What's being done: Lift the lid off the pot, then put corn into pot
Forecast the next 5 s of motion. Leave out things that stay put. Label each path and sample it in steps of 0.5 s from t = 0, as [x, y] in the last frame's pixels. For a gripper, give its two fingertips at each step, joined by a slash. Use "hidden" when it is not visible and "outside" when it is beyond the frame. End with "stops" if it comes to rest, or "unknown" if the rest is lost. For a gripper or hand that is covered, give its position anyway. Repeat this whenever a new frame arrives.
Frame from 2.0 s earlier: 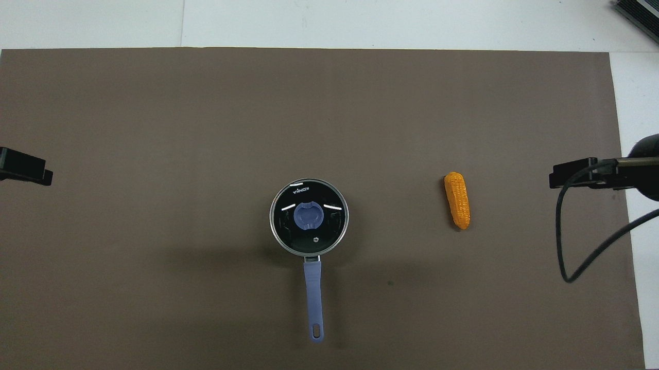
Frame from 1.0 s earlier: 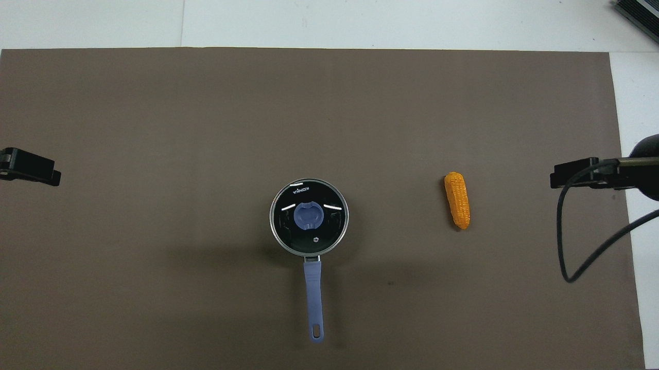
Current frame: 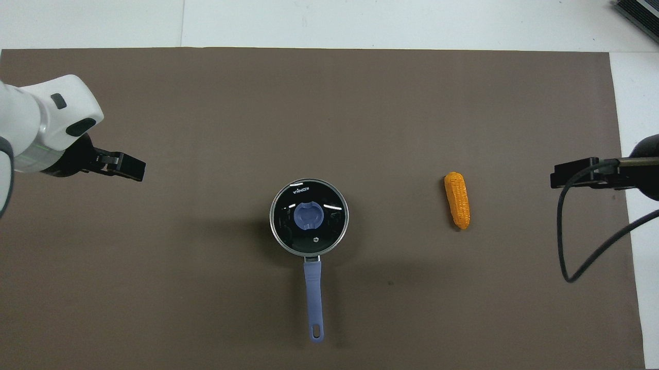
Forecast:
glass lid with blue knob: [309, 217] [309, 217] [309, 217] [309, 217] [309, 217] [309, 217] [309, 217] [311, 216] [310, 209] [280, 190] [224, 170]
robot's left gripper: [144, 173]/[95, 165] [206, 180]/[164, 167] [278, 198]/[235, 187] [323, 212]/[281, 207] [331, 216]/[291, 212] [326, 218]/[286, 215] [326, 217]/[286, 215] [320, 216]/[293, 215] [320, 209]/[296, 209] [289, 186]/[265, 188] [231, 168]/[207, 168]
robot's right gripper: [615, 182]/[556, 180] [615, 182]/[556, 180] [618, 182]/[559, 180] [618, 182]/[559, 180] [611, 181]/[553, 179] [575, 169]/[524, 167] [523, 165]/[481, 164] [492, 173]/[455, 178] [472, 180]/[438, 185] [462, 183]/[448, 186] [463, 176]/[449, 179]

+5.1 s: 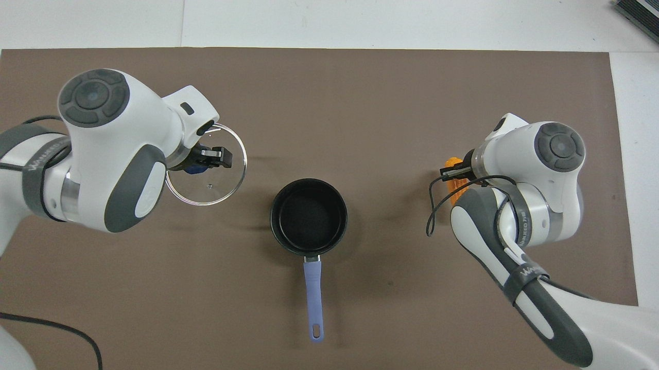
glass lid with blue knob: [206, 164] [147, 155] [108, 165] [91, 185] [96, 199] stops
orange corn cob: [456, 188] [405, 186] [350, 206] [323, 218] [312, 219] stops
robot's left gripper: [214, 163]/[189, 162] [153, 155]/[128, 150] [101, 164]/[77, 158] [89, 187]/[67, 181] [101, 200]/[74, 192] [103, 175]/[63, 167] [116, 147]/[70, 146] [81, 146]/[28, 147] [62, 164]/[5, 165] [48, 177]/outside [51, 177]/outside
robot's right gripper: [462, 170]/[447, 174] [410, 168]/[394, 170] [353, 190]/[335, 191] [331, 199]/[315, 199] [314, 205]/[299, 205] [323, 202]/[293, 201] [331, 188]/[292, 186] [414, 164]/[368, 153] [519, 161]/[469, 148] [574, 159]/[519, 151] [596, 156]/[537, 156]

